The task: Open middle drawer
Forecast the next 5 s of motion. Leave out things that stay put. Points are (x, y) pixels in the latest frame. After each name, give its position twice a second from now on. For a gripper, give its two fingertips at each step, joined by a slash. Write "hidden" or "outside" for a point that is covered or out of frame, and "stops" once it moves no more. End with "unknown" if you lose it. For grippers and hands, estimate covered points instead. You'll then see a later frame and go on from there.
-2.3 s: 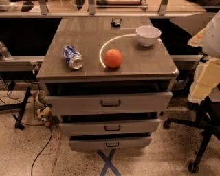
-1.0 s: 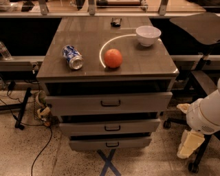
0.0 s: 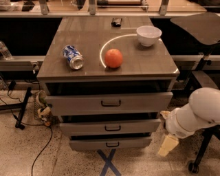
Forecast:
gray drawer with black handle: (110, 125) (110, 125) (110, 125) (110, 125) (110, 125) (110, 125) (110, 127) (110, 129) (110, 131) (110, 132) (110, 133)
robot gripper: (161, 112)/(160, 155) (152, 118)/(149, 154) (147, 120)/(143, 153) (145, 118)/(140, 151) (140, 117)/(135, 147) (137, 117)/(132, 143) (135, 120)/(132, 137) (134, 125)/(133, 133) (133, 129)/(132, 136) (134, 131)/(134, 139) (135, 132)/(134, 140)

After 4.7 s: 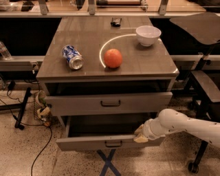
gray drawer with black handle: (110, 133) (110, 133) (110, 133) (110, 133) (110, 133) (110, 133) (110, 133) (110, 134) (111, 135) (111, 136) (111, 139)
robot gripper: (135, 132)/(134, 140) (134, 131)/(134, 141) (133, 128)/(131, 146) (134, 122)/(132, 143) (134, 123)/(132, 136) (133, 127)/(133, 130) (133, 128)/(133, 131) (133, 129)/(133, 132) (134, 134)/(133, 137) (134, 136)/(134, 139) (135, 142)/(135, 145)

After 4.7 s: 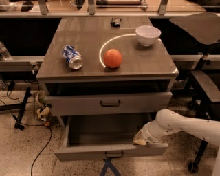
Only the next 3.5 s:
gray drawer with black handle: (111, 138) (112, 140) (112, 141) (112, 143) stops
robot gripper: (134, 139)/(134, 142) (135, 143)/(135, 147) (136, 146)/(136, 150) (137, 149)/(137, 152) (137, 151)/(138, 154) (144, 150)/(144, 153) (153, 143)/(153, 146) (160, 133)/(160, 137)

